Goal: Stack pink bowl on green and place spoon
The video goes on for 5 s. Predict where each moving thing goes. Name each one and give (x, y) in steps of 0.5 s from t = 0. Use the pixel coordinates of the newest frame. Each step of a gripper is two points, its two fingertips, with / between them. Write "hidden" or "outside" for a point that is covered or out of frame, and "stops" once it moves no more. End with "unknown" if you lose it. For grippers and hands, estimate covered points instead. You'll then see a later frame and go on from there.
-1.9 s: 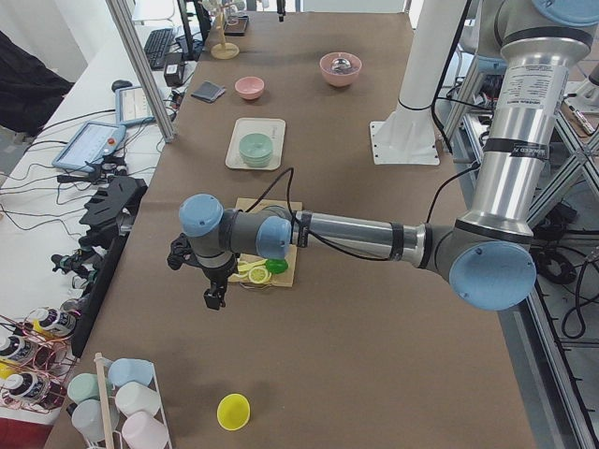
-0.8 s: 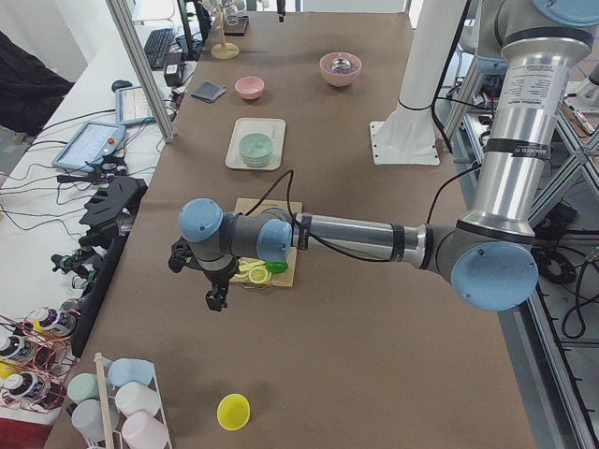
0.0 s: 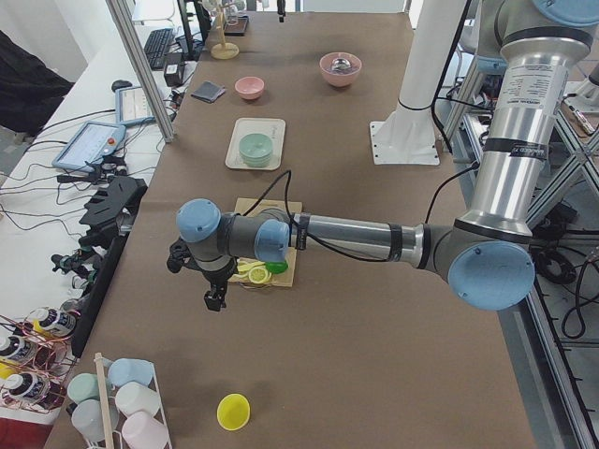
robot's left gripper: (223, 306)/(234, 275) (222, 306)/(234, 275) (222, 305)/(234, 275) (221, 302)/(233, 272) (206, 276)/(220, 247) (202, 256)/(215, 228) (200, 253)/(214, 226) (201, 253)/(215, 226) (201, 251)/(215, 225) (202, 251)/(216, 224) (204, 246)/(216, 219)
robot's right gripper: (282, 23)/(284, 18) (282, 24)/(284, 18) (282, 24)/(284, 18) (280, 23)/(282, 17) (267, 34)/(268, 27) (256, 57)/(258, 50) (251, 76)/(252, 69) (252, 84)/(254, 78) stops

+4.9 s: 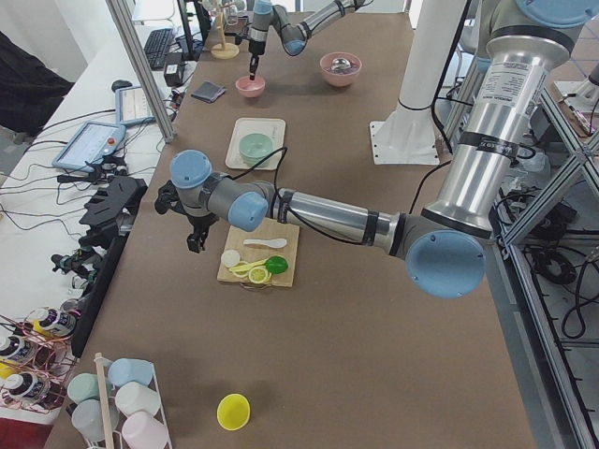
small pink bowl: (250, 86) (246, 82) (241, 79) (237, 75) (236, 75) (236, 75) (236, 75) (237, 76) (237, 76) (239, 81) (243, 93)
white spoon: (267, 243) (267, 243) (267, 243) (267, 243) (267, 243) (267, 243) (267, 243) (267, 243) (267, 243) (266, 240) (264, 231)
robot's left gripper: (202, 249)/(215, 222) (221, 237)/(228, 212) (240, 244)/(245, 221) (250, 247)/(255, 226) (255, 246)/(259, 228) (257, 249)/(261, 232) (257, 251)/(261, 237) (256, 250)/(259, 239) (257, 248)/(259, 240) (258, 245)/(259, 240) (254, 233)/(255, 229)
robot's right gripper: (252, 81)/(252, 81) (244, 78)/(245, 77) (240, 74)/(240, 74) (240, 71)/(240, 71) (240, 72)/(240, 72) (239, 72)/(240, 72) (239, 72)/(240, 72) (240, 72)/(240, 72) (240, 72)/(240, 72) (241, 74)/(242, 74) (245, 80)/(246, 80)

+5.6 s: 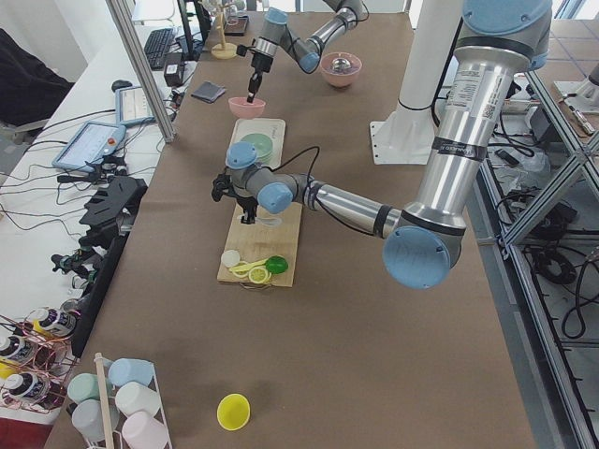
small pink bowl: (247, 108) (249, 117) (251, 125) (253, 133) (254, 136) (254, 138) (254, 139) (255, 143) stops
white spoon: (262, 221) (262, 221) (262, 222) (262, 223) (262, 223) (262, 223) (262, 223) (261, 221) (259, 194) (257, 154) hidden
robot's left gripper: (252, 223)/(253, 219) (251, 223)/(253, 219) (251, 224)/(253, 220) (252, 225)/(253, 221) (252, 225)/(253, 221) (252, 225)/(253, 221) (252, 225)/(253, 221) (251, 225)/(253, 221) (249, 218)/(250, 214) (243, 167)/(243, 163) (245, 134)/(245, 131)
robot's right gripper: (248, 102)/(248, 102) (250, 118)/(250, 118) (253, 125)/(253, 124) (255, 128)/(255, 128) (255, 131)/(255, 131) (255, 132)/(255, 132) (255, 132)/(255, 132) (255, 135)/(257, 133) (254, 132)/(259, 129) (250, 121)/(254, 118) (249, 103)/(253, 100)

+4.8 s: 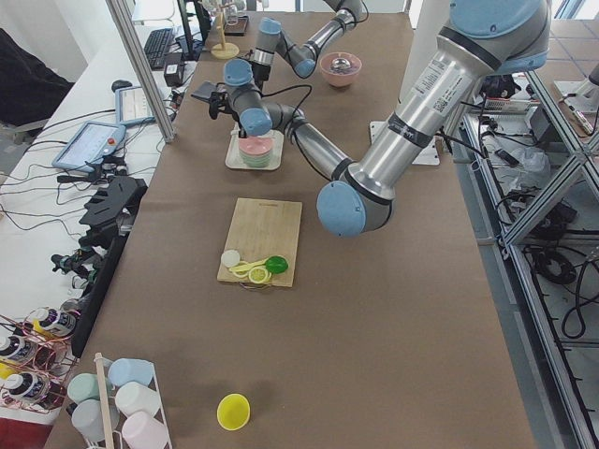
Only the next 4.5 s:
white spoon: (256, 134) hidden (250, 145) stops
robot's left gripper: (245, 141)/(245, 137) (243, 137)/(244, 133) (245, 139)/(247, 133) (241, 138)/(245, 117) (219, 165)/(224, 142) (208, 217)/(217, 194) (219, 270)/(229, 243) (221, 305)/(228, 275) (222, 310)/(228, 278) (227, 316)/(232, 284)
robot's right gripper: (250, 112)/(254, 109) (249, 99)/(253, 96) (249, 98)/(252, 95) (248, 93)/(252, 90) (251, 61)/(255, 55) (273, 27)/(272, 17) (287, 16)/(286, 7) stops

